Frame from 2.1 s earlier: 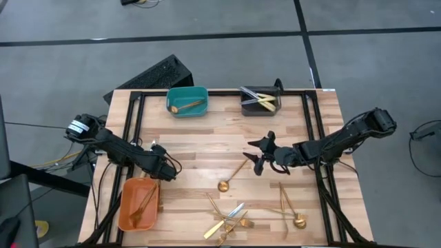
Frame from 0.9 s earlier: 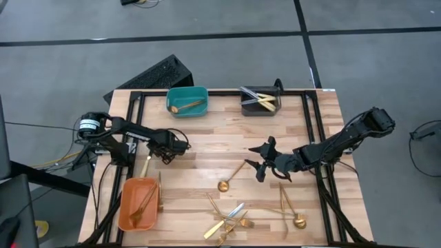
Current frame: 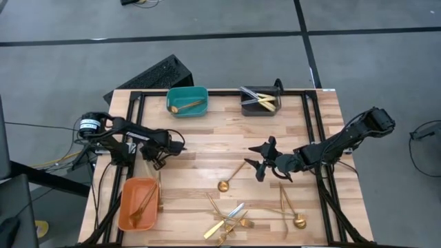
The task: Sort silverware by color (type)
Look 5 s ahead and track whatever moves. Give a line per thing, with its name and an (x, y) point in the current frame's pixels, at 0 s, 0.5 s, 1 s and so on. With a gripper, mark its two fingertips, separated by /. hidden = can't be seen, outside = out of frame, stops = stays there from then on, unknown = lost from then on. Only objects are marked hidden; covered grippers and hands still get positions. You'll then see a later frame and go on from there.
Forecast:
cream-handled knife: (147, 164) (143, 163) (141, 163) stops
robot's left gripper: (146, 156)/(146, 156) (146, 159)/(146, 159) (166, 153)/(166, 153) (151, 160)/(151, 161) (168, 157)/(168, 157) (170, 150)/(170, 151) (176, 148)/(176, 149) (173, 155)/(173, 156) (152, 151)/(153, 155) (142, 160)/(142, 162) (142, 162)/(142, 164)
robot's right gripper: (244, 159)/(248, 149) (244, 159)/(248, 149) (245, 162)/(248, 151) (245, 160)/(248, 150) (244, 159)/(248, 149) (244, 157)/(248, 147) (244, 158)/(247, 148) (242, 155)/(245, 145) (240, 144)/(245, 134) stops

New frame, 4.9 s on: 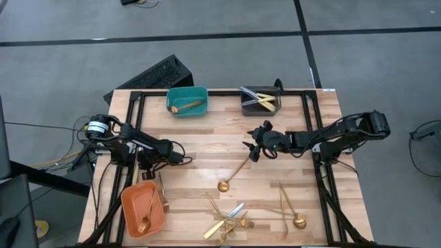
robot's left gripper: (139, 162)/(139, 164) (174, 147)/(174, 149) (162, 148)/(163, 150) (141, 162)/(142, 164) (136, 160)/(136, 160) (137, 154)/(137, 154) (139, 158)/(139, 158) (153, 153)/(153, 153) (151, 152)/(151, 152) (144, 149)/(144, 149) (139, 142)/(139, 142)
robot's right gripper: (242, 142)/(247, 133) (241, 144)/(246, 134) (240, 148)/(244, 139) (242, 133)/(247, 124) (247, 119)/(253, 112) (245, 118)/(251, 111) stops

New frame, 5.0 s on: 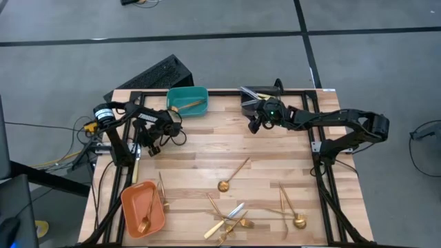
cream-handled knife: (137, 163) (137, 163) (149, 159) (161, 156) (171, 155) (174, 159) (175, 160) (175, 160) (176, 160) (176, 160) (195, 162)
robot's left gripper: (139, 142)/(139, 142) (138, 146)/(138, 146) (170, 136)/(170, 136) (176, 132)/(176, 132) (178, 150)/(179, 154) (182, 150)/(184, 153) (206, 144)/(207, 145) (176, 145)/(181, 149) (163, 152)/(173, 155) (175, 151)/(184, 154) (202, 144)/(207, 151)
robot's right gripper: (245, 116)/(252, 108) (248, 118)/(254, 111) (247, 118)/(253, 111) (243, 128)/(248, 120) (250, 151)/(254, 141) (253, 153)/(257, 143) (254, 157)/(258, 147) (253, 157)/(258, 147) (255, 157)/(259, 147) (253, 157)/(257, 147) (251, 157)/(255, 147)

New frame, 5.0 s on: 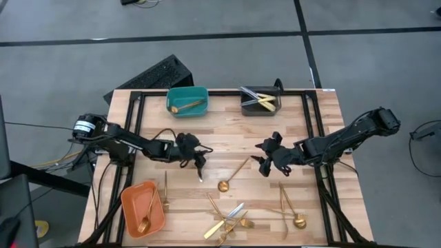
cream-handled knife: (195, 162) (198, 160) (198, 159) (193, 159) (193, 158) (194, 155) (196, 153) (206, 141) (223, 121) (239, 102) (254, 95)
robot's left gripper: (202, 144)/(207, 151) (203, 149)/(207, 154) (197, 152)/(201, 157) (188, 157)/(192, 162) (184, 149)/(188, 155) (184, 147)/(188, 153) (184, 148)/(188, 154) (184, 149)/(188, 155) (183, 152)/(187, 158) (191, 155)/(196, 160) (206, 162)/(209, 168)
robot's right gripper: (251, 157)/(255, 147) (249, 153)/(254, 144) (231, 156)/(234, 145) (207, 150)/(206, 140) (201, 152)/(198, 142) (196, 158)/(194, 148) (206, 158)/(205, 152) (215, 153)/(215, 150) (231, 136)/(231, 133) (252, 107)/(253, 105) (262, 103)/(263, 100)

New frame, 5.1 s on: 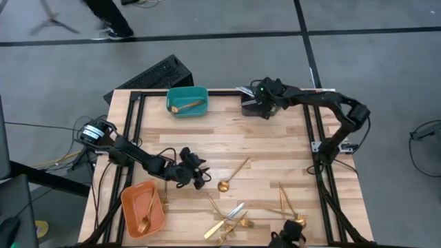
robot's left gripper: (207, 161)/(210, 167) (200, 164)/(203, 170) (184, 182)/(188, 187) (174, 185)/(180, 189) (164, 192)/(170, 197) (194, 168)/(198, 174) (176, 150)/(180, 156) (166, 133)/(170, 139) (162, 124)/(168, 127) (175, 131)/(180, 135) (203, 141)/(206, 146)
robot's right gripper: (263, 103)/(265, 100) (258, 104)/(264, 96) (247, 123)/(251, 115) (247, 142)/(250, 134) (245, 152)/(247, 143) (235, 139)/(239, 131) (232, 124)/(236, 116) (237, 117)/(241, 109) (241, 113)/(246, 106) (238, 122)/(241, 114) (235, 147)/(236, 138)

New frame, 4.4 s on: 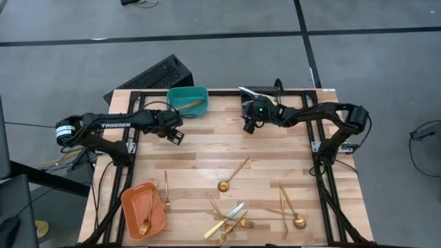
gold spoon: (232, 176) (232, 176) (232, 176) (232, 176) (232, 176) (232, 176) (231, 155) (230, 130) (228, 105) (224, 106) (221, 108)
robot's left gripper: (168, 131)/(174, 135) (202, 139)/(206, 144) (203, 142)/(205, 148) (199, 139)/(202, 145) (196, 135)/(201, 140) (202, 162)/(204, 169) (206, 168)/(209, 174) (211, 152)/(214, 159) (214, 108)/(216, 115) (222, 107)/(222, 113) (220, 102)/(221, 107)
robot's right gripper: (240, 118)/(244, 110) (234, 149)/(234, 141) (249, 112)/(254, 106) (248, 107)/(253, 100) (234, 132)/(234, 124) (231, 179)/(229, 170) (235, 174)/(234, 168) (230, 150)/(230, 149) (234, 111)/(235, 110) (226, 111)/(226, 111) (225, 112)/(225, 111)

